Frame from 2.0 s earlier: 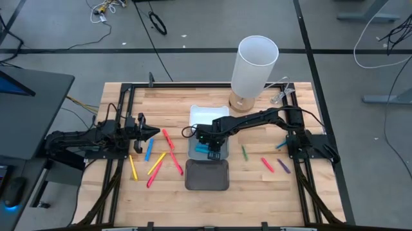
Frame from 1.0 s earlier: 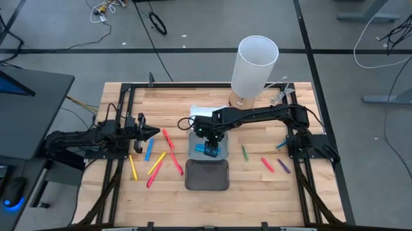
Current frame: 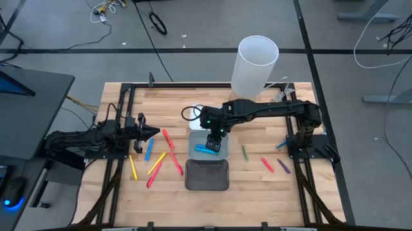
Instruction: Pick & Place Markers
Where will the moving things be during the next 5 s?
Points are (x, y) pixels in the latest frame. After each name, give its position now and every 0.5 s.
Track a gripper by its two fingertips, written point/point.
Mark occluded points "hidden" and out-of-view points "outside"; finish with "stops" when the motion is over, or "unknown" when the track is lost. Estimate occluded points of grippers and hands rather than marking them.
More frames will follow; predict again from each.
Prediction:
robot's right gripper: (210, 142)/(212, 136) (209, 141)/(213, 136) (217, 144)/(221, 140) (232, 149)/(236, 145) (251, 154)/(255, 150) (262, 163)/(266, 159) (269, 167)/(273, 163) (270, 166)/(274, 161) (269, 168)/(273, 164) stops

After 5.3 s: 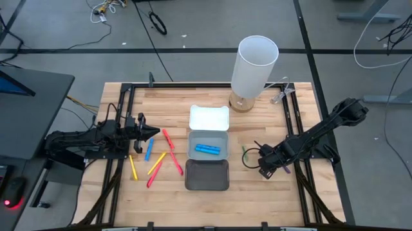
pink marker: hidden hidden hidden (272, 165) (275, 164) (280, 163) hidden hidden hidden hidden hidden
robot's right gripper: (267, 166)/(270, 163) (269, 164)/(269, 164) (266, 164)/(266, 164) (270, 163)/(270, 163) (272, 162)/(272, 162) (278, 159)/(278, 158) (276, 159)/(276, 159) (262, 165)/(262, 165) (250, 166)/(250, 166) (235, 166)/(235, 165) (219, 165)/(219, 165)

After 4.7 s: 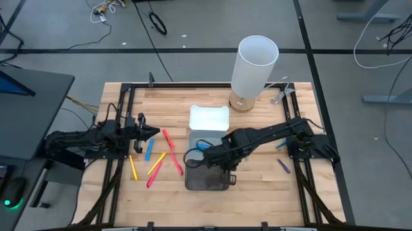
robot's right gripper: (227, 165)/(227, 165) (219, 164)/(219, 164) (214, 167)/(214, 167) (212, 171)/(212, 171) (212, 173)/(212, 173) (212, 175)/(212, 174) (212, 178)/(212, 172) (211, 178)/(211, 169) (213, 173)/(214, 164) (218, 171)/(220, 162) (233, 169)/(237, 161)

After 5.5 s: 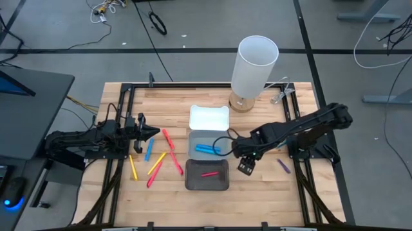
robot's right gripper: (245, 165)/(250, 157) (257, 163)/(261, 156) (266, 162)/(270, 156) (273, 161)/(279, 156) (275, 161)/(281, 157) (276, 162)/(281, 157) (277, 164)/(283, 158) (276, 164)/(282, 159) (277, 167)/(283, 162) (279, 167)/(282, 164) (280, 165)/(280, 165)

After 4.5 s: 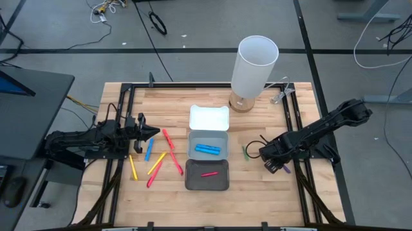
purple marker: (284, 166) (283, 168) (283, 166) (286, 164) (282, 163) (274, 163) (262, 165) (243, 169) (227, 170) (218, 172) (213, 175)
robot's right gripper: (279, 167)/(282, 164) (280, 165)/(280, 165) (280, 164)/(280, 164) (281, 162)/(281, 162) (286, 157)/(287, 157) (275, 159)/(276, 158) (258, 163)/(258, 163) (239, 167)/(239, 166) (221, 169)/(221, 168) (215, 170)/(215, 170) (210, 173)/(210, 173)

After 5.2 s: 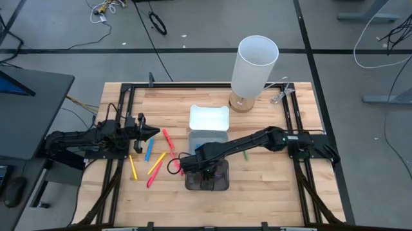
robot's right gripper: (209, 174)/(209, 174) (206, 177)/(206, 176) (206, 180)/(206, 175) (204, 180)/(205, 171) (205, 176)/(206, 167) (204, 174)/(207, 165) (215, 167)/(219, 160) (236, 158)/(241, 151) (248, 155)/(254, 150) (258, 154)/(262, 147) (270, 154)/(272, 146)

